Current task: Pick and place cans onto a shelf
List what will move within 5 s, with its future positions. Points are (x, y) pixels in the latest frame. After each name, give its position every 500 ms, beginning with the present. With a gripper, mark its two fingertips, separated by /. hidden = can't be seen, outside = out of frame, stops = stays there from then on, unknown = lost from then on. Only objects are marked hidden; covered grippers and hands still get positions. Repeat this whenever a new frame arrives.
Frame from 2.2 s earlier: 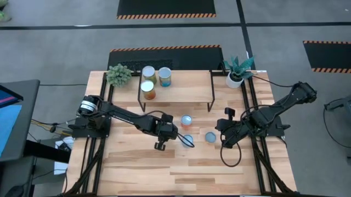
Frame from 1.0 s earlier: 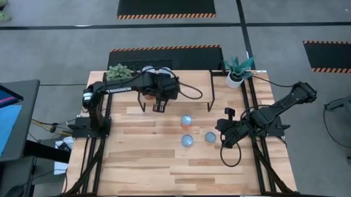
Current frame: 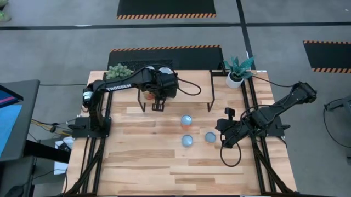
robot's left gripper: (164, 96)/(164, 96) (174, 95)/(174, 95) (178, 98)/(178, 98) (179, 97)/(179, 97) (179, 95)/(179, 95) (180, 94)/(180, 94) (180, 91)/(179, 95) (182, 102)/(181, 107) (178, 107)/(178, 108) (178, 97)/(178, 97) (179, 85)/(179, 85)

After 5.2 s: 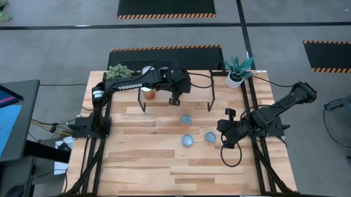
robot's left gripper: (183, 89)/(183, 89) (189, 87)/(189, 87) (187, 86)/(187, 86) (183, 83)/(183, 83) (182, 91)/(182, 91) (158, 126)/(158, 126) (140, 128)/(140, 128) (149, 127)/(149, 127) (144, 125)/(144, 125) stops
robot's right gripper: (217, 130)/(217, 129) (217, 130)/(217, 129) (217, 130)/(217, 129) (217, 130)/(218, 129) (218, 130)/(218, 129) (203, 133)/(203, 132) (182, 122)/(183, 121) (184, 121)/(184, 120) (189, 127)/(189, 126) (192, 126)/(192, 124) (188, 129)/(187, 122)

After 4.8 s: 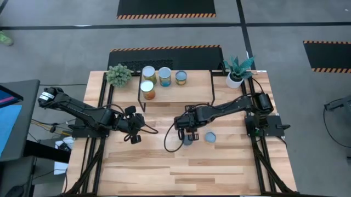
robot's right gripper: (189, 127)/(188, 121) (187, 129)/(186, 122) (186, 129)/(185, 123) (185, 128)/(185, 127) (183, 128)/(183, 128) (180, 112)/(180, 111) (181, 95)/(181, 95) (180, 95)/(181, 93) (181, 96)/(181, 94) (181, 97)/(182, 92) (200, 113)/(201, 107)

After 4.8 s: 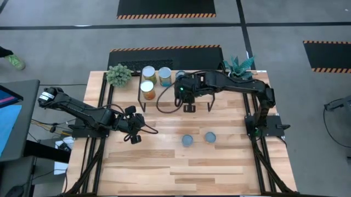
flat orange-labelled can: (211, 138) hidden hidden (210, 138) (208, 139) (201, 130) (199, 100) (201, 70) (200, 76) stops
robot's right gripper: (182, 99)/(182, 93) (215, 128)/(215, 124) (215, 134)/(216, 130) (210, 135)/(211, 131) (208, 135)/(208, 134) (200, 129)/(200, 129) (197, 96)/(197, 96) (203, 66)/(203, 66) (201, 72)/(201, 72) (200, 73)/(202, 70) (195, 93)/(196, 89)

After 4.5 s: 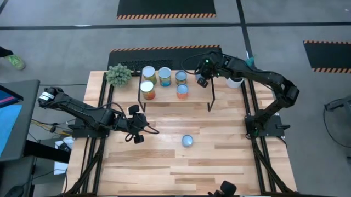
flat silver-blue can: (188, 141) (188, 141) (188, 141) (188, 141) (188, 141) (195, 126) (200, 105) (202, 93) hidden hidden hidden
robot's right gripper: (200, 73)/(202, 70) (195, 93)/(196, 89) (192, 137)/(190, 133) (189, 148)/(188, 144) (189, 148)/(188, 145) (194, 133)/(194, 133) (201, 102)/(201, 102) (200, 97)/(200, 96) stops

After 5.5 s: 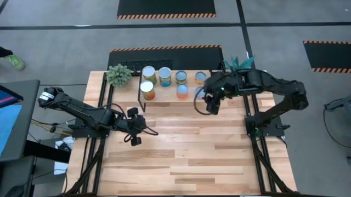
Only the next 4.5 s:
robot's left gripper: (147, 127)/(147, 127) (145, 137)/(145, 137) (148, 130)/(148, 130) (144, 129)/(144, 129) (140, 128)/(140, 128) (136, 125)/(136, 125) stops
robot's right gripper: (202, 99)/(204, 92) (205, 125)/(204, 118) (207, 127)/(205, 121) (209, 120)/(208, 115) (211, 118)/(210, 113) (214, 111)/(212, 106) (214, 112)/(213, 107) (215, 116)/(214, 111) (219, 120)/(218, 115) (221, 125)/(218, 120)

